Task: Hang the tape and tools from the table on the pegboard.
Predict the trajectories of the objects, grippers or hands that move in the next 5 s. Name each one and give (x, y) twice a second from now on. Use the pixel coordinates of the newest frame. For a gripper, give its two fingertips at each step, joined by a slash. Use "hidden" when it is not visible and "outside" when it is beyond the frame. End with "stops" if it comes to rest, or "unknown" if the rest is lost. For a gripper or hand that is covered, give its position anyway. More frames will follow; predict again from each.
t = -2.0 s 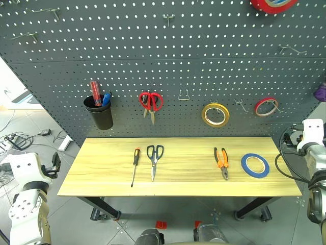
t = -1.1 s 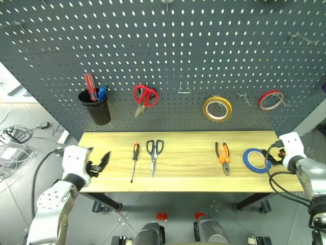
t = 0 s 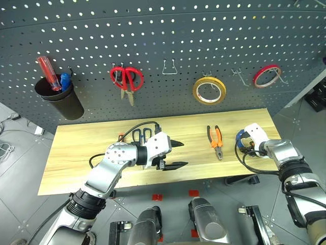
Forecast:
blue tape roll: (249, 141) (248, 140) (248, 118) (235, 81) (229, 79) (220, 81) (214, 80) (219, 79) (223, 78) (226, 79) (232, 78)
orange-handled pliers: (215, 142) (214, 141) (209, 138) (207, 137) (206, 137) (203, 136) (201, 136) (186, 120) (163, 93) (146, 21) (142, 21)
blue-handled scissors: (142, 144) (142, 143) (136, 146) (134, 147) (132, 146) (129, 146) (128, 147) (129, 147) (129, 146) (133, 144) (136, 139)
black and orange screwdriver: (120, 153) (120, 152) (114, 156) (112, 157) (111, 156) (108, 157) (108, 158) (107, 158) (107, 157) (112, 153) (114, 149)
left gripper: (184, 144)/(188, 163) (187, 144)/(192, 162) (189, 118)/(198, 137) (179, 104)/(192, 119) (152, 135)/(160, 150) (145, 145)/(151, 161) (145, 146)/(151, 162) (132, 135)/(142, 149) (109, 119)/(126, 129) (112, 99)/(130, 108) (117, 88)/(136, 96)
right gripper: (241, 149)/(250, 140) (241, 149)/(247, 144) (233, 132)/(239, 128) (222, 96)/(228, 92) (204, 127)/(223, 122) (197, 136)/(214, 132) (197, 139)/(207, 137) (183, 123)/(191, 121) (158, 95)/(168, 92) (137, 27)/(150, 24) (133, 28)/(146, 24)

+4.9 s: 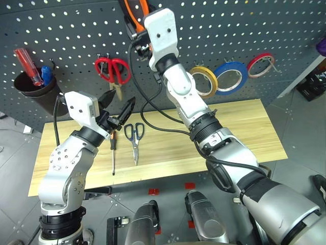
blue tape roll: (230, 78) (243, 77) (249, 76) (252, 76) (248, 76) (244, 75) (245, 75) (251, 75) (250, 74) (247, 74) (242, 72)
orange-handled pliers: (140, 20) (149, 21) (164, 25) (171, 33) (172, 41) (173, 42) (173, 42) (174, 41) (173, 41) (171, 41) (168, 40)
blue-handled scissors: (134, 140) (140, 136) (142, 134) (143, 134) (141, 134) (140, 133) (138, 133) (139, 129) (120, 80) (122, 81) (118, 69)
black and orange screwdriver: (113, 150) (119, 144) (120, 143) (121, 142) (119, 142) (118, 142) stops
left gripper: (116, 89)/(135, 96) (119, 86)/(138, 93) (120, 85)/(139, 92) (122, 88)/(141, 94) (117, 112)/(141, 114) (126, 132)/(149, 133) (133, 138)/(142, 138) (133, 140)/(139, 140) (114, 96)/(122, 99) (116, 95)/(125, 97) (97, 125)/(118, 127)
right gripper: (131, 27)/(144, 24) (141, 30)/(153, 26) (157, 35)/(169, 32) (162, 47)/(179, 41) (165, 78)/(188, 69) (155, 140)/(169, 122) (157, 146)/(170, 126) (165, 133)/(178, 110) (163, 119)/(179, 94) (156, 109)/(172, 84) (151, 125)/(167, 105)

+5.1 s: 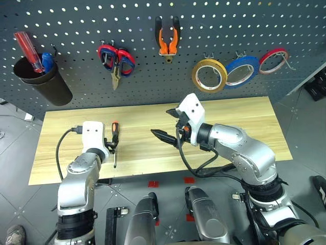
blue tape roll: (240, 72) (246, 71) (248, 69) (248, 69) (241, 70) (239, 69) (244, 69) (243, 70) (241, 72) (236, 78) (233, 90)
orange-handled pliers: (168, 39) (171, 37) (168, 36) (168, 36) (166, 36) (159, 36) (163, 36) (163, 37) (163, 39) (165, 48) (172, 63)
blue-handled scissors: (116, 66) (118, 65) (116, 66) (116, 65) (113, 67) (108, 68) (113, 67) (112, 68) (112, 70) (116, 75) (128, 86)
black and orange screwdriver: (115, 141) (118, 135) (114, 136) (114, 136) (112, 138) (98, 134) (68, 73) (12, 26) (19, 69) (29, 81) (53, 87)
left gripper: (92, 132)/(116, 134) (95, 130)/(117, 130) (101, 136)/(109, 137) (102, 130)/(122, 128) (104, 132)/(117, 128) (94, 124)/(102, 124) (60, 60)/(73, 61) (2, 8)/(14, 5) (0, 31)/(4, 21) (53, 57)/(90, 53) (83, 117)/(117, 116)
right gripper: (150, 130)/(166, 111) (139, 126)/(156, 108) (138, 124)/(155, 106) (141, 125)/(157, 106) (141, 122)/(157, 103) (139, 116)/(155, 92) (128, 114)/(142, 83) (116, 95)/(133, 63) (114, 95)/(131, 63) (137, 109)/(155, 85) (174, 123)/(193, 112)

